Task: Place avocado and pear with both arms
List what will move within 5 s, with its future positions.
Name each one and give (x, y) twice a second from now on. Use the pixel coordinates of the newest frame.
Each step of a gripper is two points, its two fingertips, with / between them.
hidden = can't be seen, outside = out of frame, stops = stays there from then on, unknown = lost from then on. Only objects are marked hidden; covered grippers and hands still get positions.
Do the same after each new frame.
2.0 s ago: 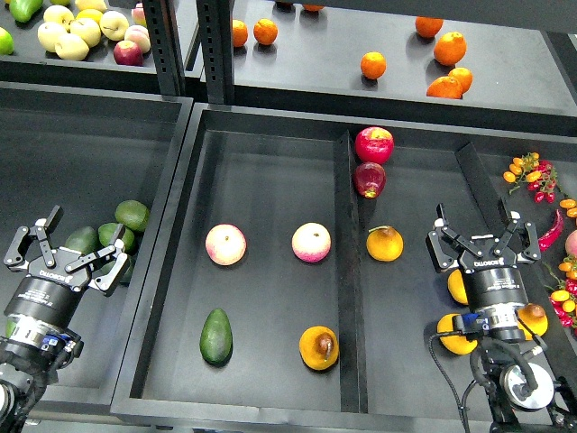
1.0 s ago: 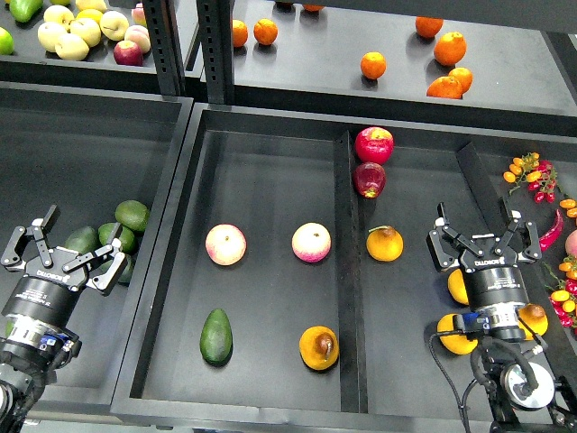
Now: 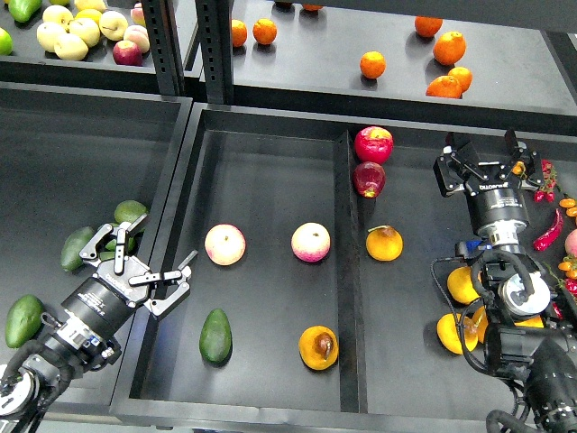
robot's left gripper: (157, 219)/(198, 258) (175, 223)/(175, 280) (213, 292)/(177, 326) (238, 292)/(195, 311) (220, 296)/(176, 311) (218, 313)/(175, 329) (228, 318)/(185, 334) (233, 330)/(190, 346) (233, 337)/(189, 352) (232, 340)/(195, 352) (217, 331)/(197, 341)
robot's right gripper: (504, 137)/(451, 140) (506, 134)/(452, 136) (509, 132)/(455, 134) (508, 132)/(454, 134) (513, 126)/(458, 128) (514, 123)/(458, 125) (513, 125)/(457, 126) (513, 125)/(457, 127) (515, 121)/(459, 123) stops

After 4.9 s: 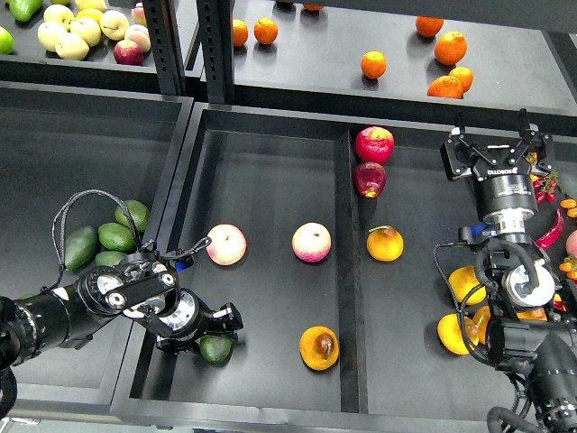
green avocado: (215, 338) (214, 331) (198, 291) (143, 259) (87, 227) (28, 249) (34, 272) (50, 291) (53, 297) stops
robot's left gripper: (221, 334)/(198, 343) (214, 330)/(198, 338) (197, 243)/(183, 252) (114, 218)/(101, 230) (69, 216)/(56, 229) (26, 250)/(10, 266) (41, 275)/(25, 291) (52, 285)/(34, 303) (56, 289)/(36, 308) (57, 289)/(35, 312) (58, 288)/(33, 314)

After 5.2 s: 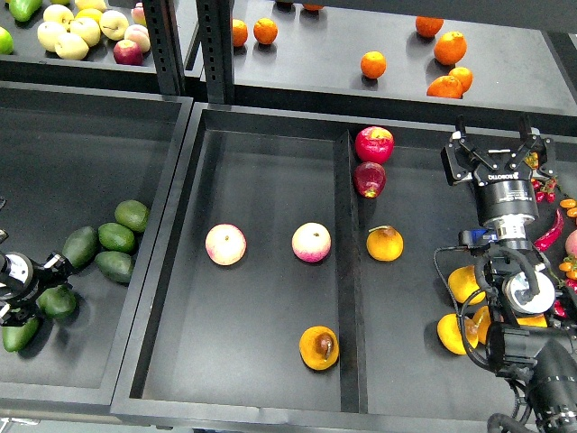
robot's left gripper: (59, 288)/(31, 316) (62, 287)/(31, 318) (77, 285)/(45, 317) (82, 279)/(50, 312) (95, 279)/(65, 313) (96, 282)/(66, 317) (95, 284)/(65, 318) (94, 285)/(64, 319) (93, 287)/(63, 322) (92, 293)/(62, 328) (92, 296)/(61, 331)
robot's right gripper: (517, 124)/(460, 125) (504, 132)/(448, 136) (447, 139)/(415, 185) (402, 210)/(405, 261) (382, 286)/(409, 328) (355, 308)/(383, 346) (337, 312)/(366, 351) (328, 315)/(356, 353) (323, 320)/(349, 357) (322, 323)/(343, 356) (325, 321)/(340, 349)

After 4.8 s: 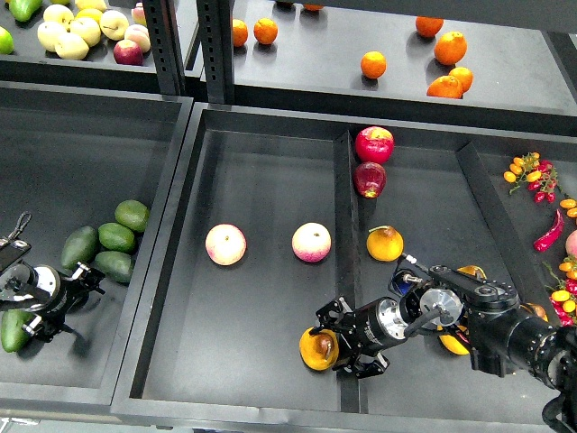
yellow pear with brown top: (318, 348) (317, 348) (311, 344) (319, 295) (383, 282) (404, 320) (401, 334) stops
robot's left gripper: (92, 296)/(61, 330) (91, 300)/(61, 335) (91, 303)/(60, 338) (91, 303)/(61, 338) (92, 301)/(62, 336) (93, 301)/(62, 336) (95, 302)/(64, 337) (96, 298)/(64, 335) (110, 272)/(84, 312) (107, 222)/(104, 267) (116, 179)/(137, 221)
robot's right gripper: (322, 323)/(339, 353) (321, 321)/(331, 343) (318, 328)/(323, 342) (319, 291)/(322, 304) (405, 263)/(408, 277) (419, 314)/(423, 329) (415, 333)/(420, 350) (427, 304)/(438, 341) (458, 267)/(467, 308) (479, 195)/(473, 242) (474, 157)/(458, 205)

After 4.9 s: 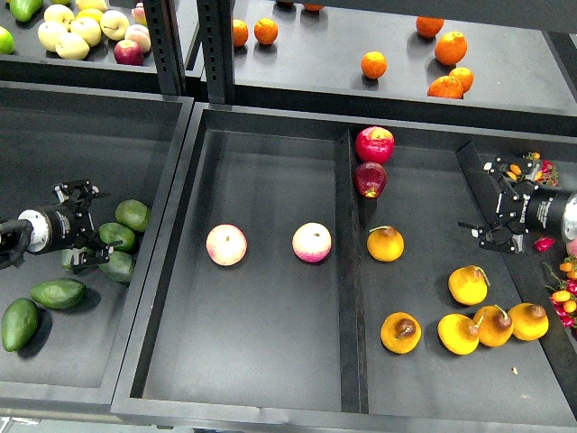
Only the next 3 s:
robot's left gripper: (115, 185)/(132, 228) (123, 154)/(156, 189) (151, 153)/(191, 174) (104, 169)/(149, 178) (101, 183)/(150, 204) (96, 211)/(145, 233) (43, 193)/(101, 203)
robot's right gripper: (480, 158)/(464, 207) (444, 154)/(416, 195) (415, 120)/(371, 139) (508, 139)/(460, 135) (502, 173)/(449, 181) (477, 207)/(425, 218) (504, 199)/(448, 205)

